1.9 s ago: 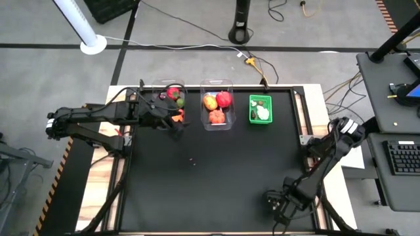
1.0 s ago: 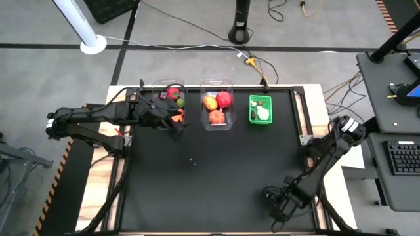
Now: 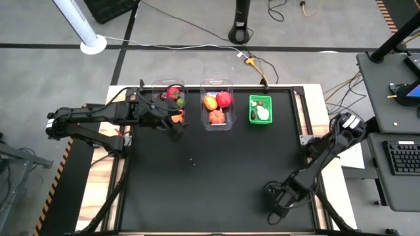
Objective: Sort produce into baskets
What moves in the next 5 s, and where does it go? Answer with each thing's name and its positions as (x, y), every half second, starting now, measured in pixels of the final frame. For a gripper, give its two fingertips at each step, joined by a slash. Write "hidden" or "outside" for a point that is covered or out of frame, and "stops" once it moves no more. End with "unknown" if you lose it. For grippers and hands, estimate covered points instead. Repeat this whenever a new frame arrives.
white garlic bulb: hidden hidden hidden (246, 123) (261, 109) (258, 109) (255, 108) hidden hidden (255, 108) (255, 108)
left gripper: (190, 123)/(183, 108) (190, 123)/(183, 108) (191, 122)/(183, 107) (193, 121)/(185, 107) (192, 120)/(184, 106) (192, 120)/(184, 106) (188, 121)/(181, 107) (175, 125)/(168, 110) (168, 127)/(166, 111) (163, 134)/(164, 119) (164, 141)/(162, 124)
right gripper: (276, 203)/(282, 198) (270, 201)/(276, 195) (253, 179)/(257, 173) (245, 126)/(247, 119) (259, 113)/(262, 106) (256, 112)/(259, 105) (246, 113)/(251, 101) (230, 114)/(233, 105) (235, 128)/(235, 117) (251, 133)/(256, 120) (263, 134)/(266, 121)

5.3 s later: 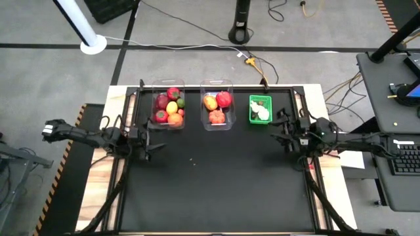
left gripper: (167, 145)/(161, 127) (169, 147)/(166, 129) (171, 148)/(171, 131) (165, 145)/(166, 128) (160, 142)/(162, 125) (157, 140)/(158, 124) (159, 141)/(160, 125) (162, 143)/(162, 127) (164, 145)/(164, 128) (163, 144)/(164, 128) (160, 142)/(161, 126)
right gripper: (270, 135)/(270, 122) (269, 135)/(270, 122) (268, 136)/(270, 123) (268, 138)/(268, 125) (267, 140)/(266, 128) (266, 142)/(264, 130) (266, 140)/(266, 129) (266, 138)/(268, 128) stops

